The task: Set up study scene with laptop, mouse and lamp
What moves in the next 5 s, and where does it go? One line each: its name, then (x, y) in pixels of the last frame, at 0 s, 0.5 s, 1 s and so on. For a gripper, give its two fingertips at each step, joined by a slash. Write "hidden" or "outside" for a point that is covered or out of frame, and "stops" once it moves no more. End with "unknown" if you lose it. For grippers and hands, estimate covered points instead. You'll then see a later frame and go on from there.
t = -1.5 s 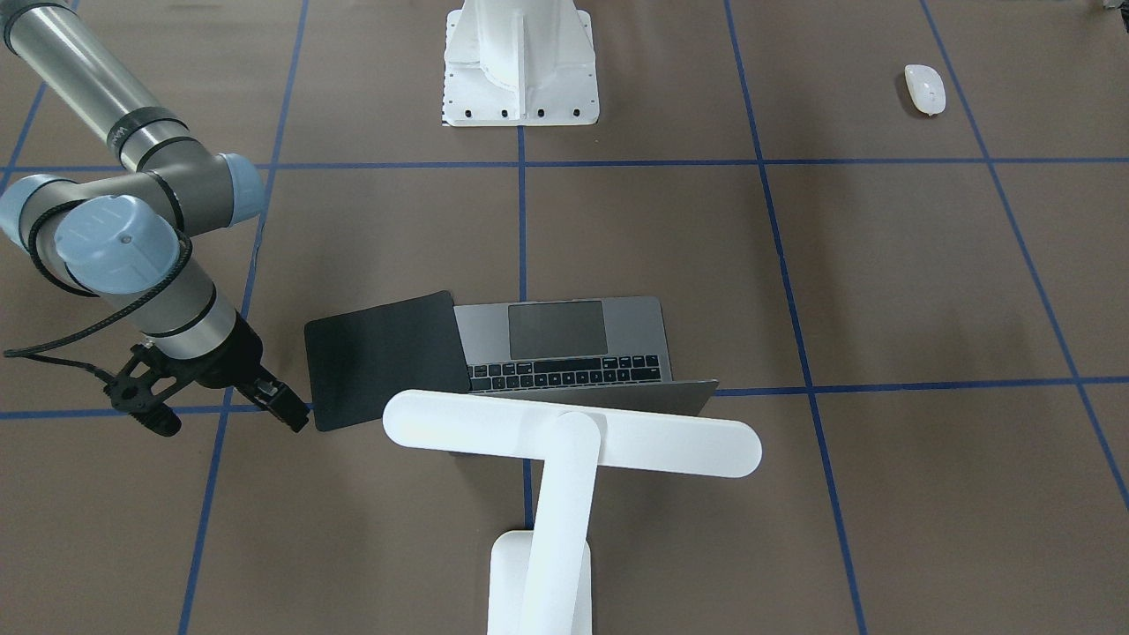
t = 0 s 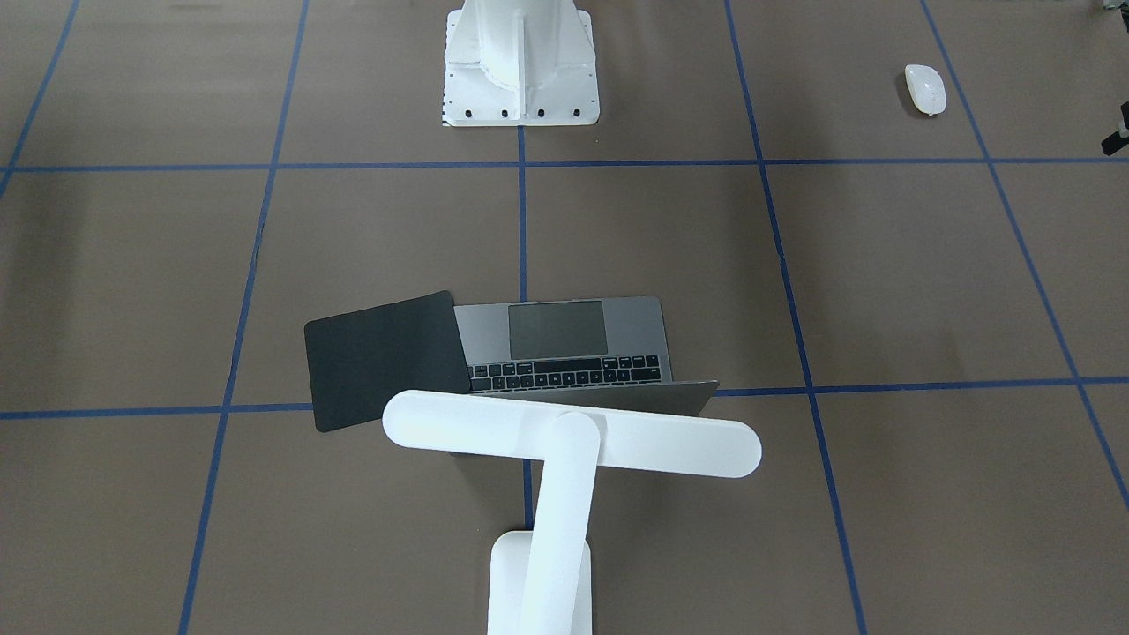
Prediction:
robot's left gripper: outside/(1107, 151) (1127, 139)/(1071, 123) (1074, 106)/(1023, 94) (1030, 86)/(981, 76) (1010, 84)/(960, 76) (994, 84)/(945, 77) (985, 84)/(937, 80) (957, 88)/(910, 85) (948, 86)/(902, 81) stops

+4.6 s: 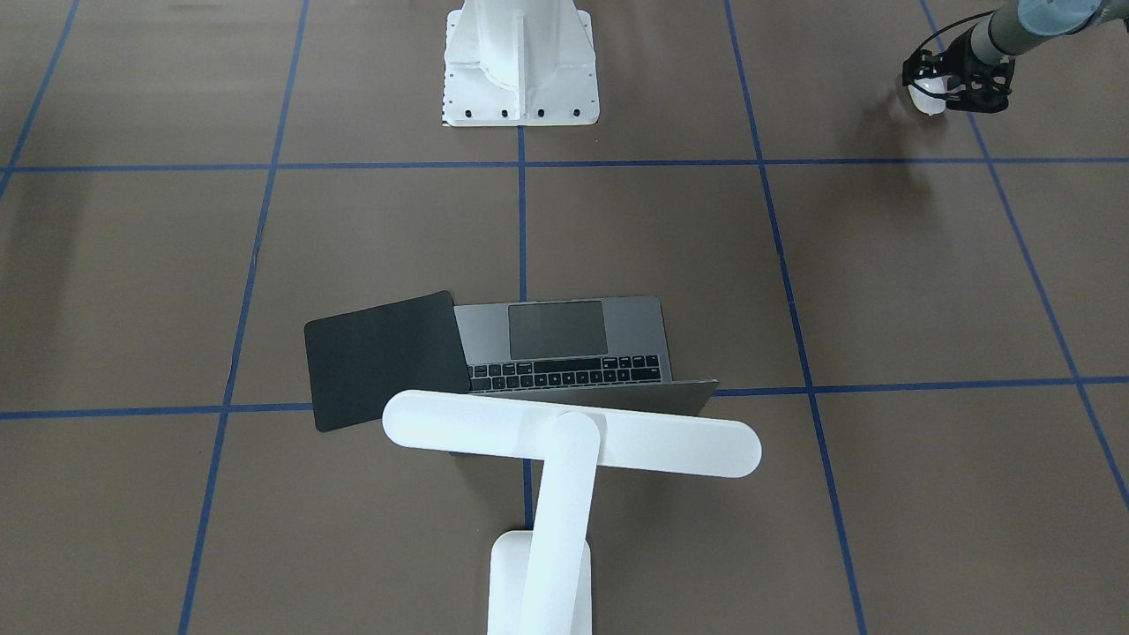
white computer mouse: (924, 88) (924, 88) (917, 85) (909, 81) (893, 82) (850, 98) (807, 115) (752, 136) (665, 169) (579, 202) (507, 244)
robot's left gripper: (948, 85)/(905, 81) (947, 86)/(907, 82) (939, 86)/(909, 83) (931, 83)/(902, 78) (909, 72)/(881, 66) (885, 67)/(857, 60) (831, 91)/(801, 86) (769, 135)/(736, 131) (689, 155)/(652, 153) (597, 183)/(555, 182) (498, 241)/(452, 244)

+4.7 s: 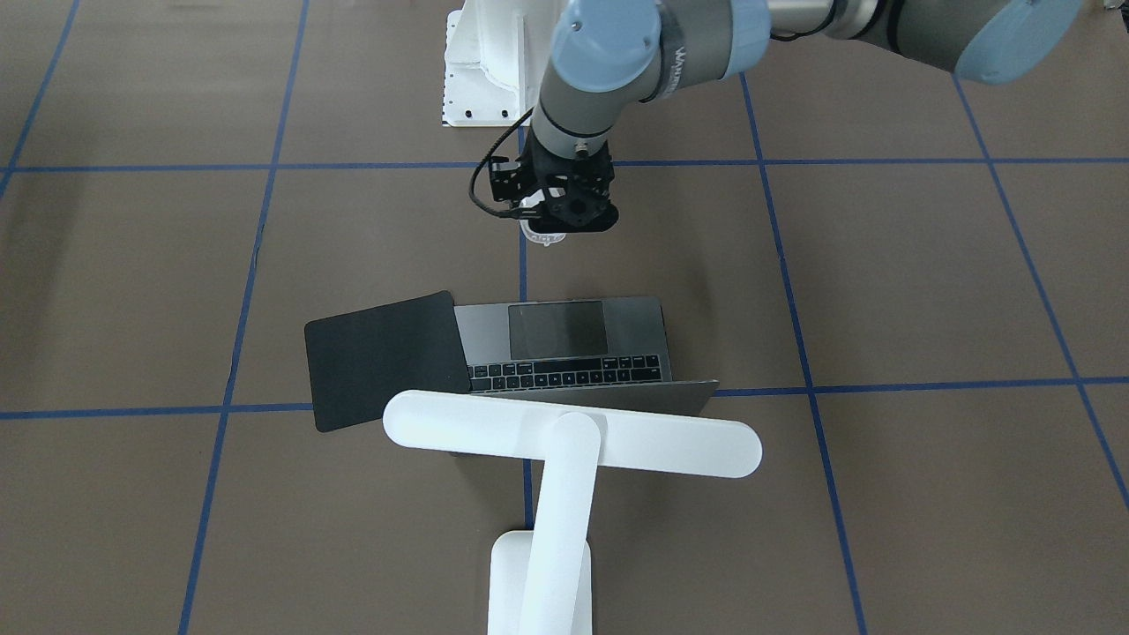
white computer mouse: (543, 215) (483, 264) (423, 314) (380, 345) (378, 336) (376, 328) (380, 333) (388, 346) stops
robot's left gripper: (556, 208)/(512, 209) (467, 266)/(421, 270) (432, 321)/(386, 327) (404, 341)/(359, 348) (400, 327)/(357, 332) (398, 319)/(356, 324) (403, 325)/(360, 332) (408, 330)/(359, 338) (412, 330)/(355, 339) (439, 324)/(373, 330) (545, 302)/(479, 301)

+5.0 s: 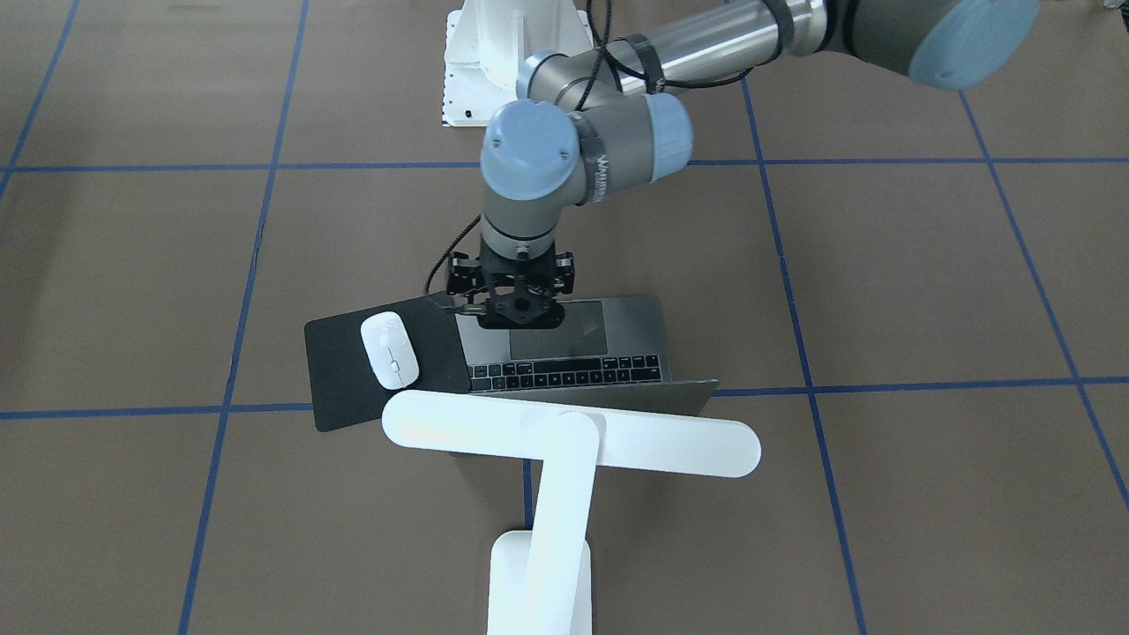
robot's left gripper: (535, 302)/(469, 302) (717, 301)/(651, 290) (949, 311)/(879, 290) outside/(1099, 262) outside outside stops

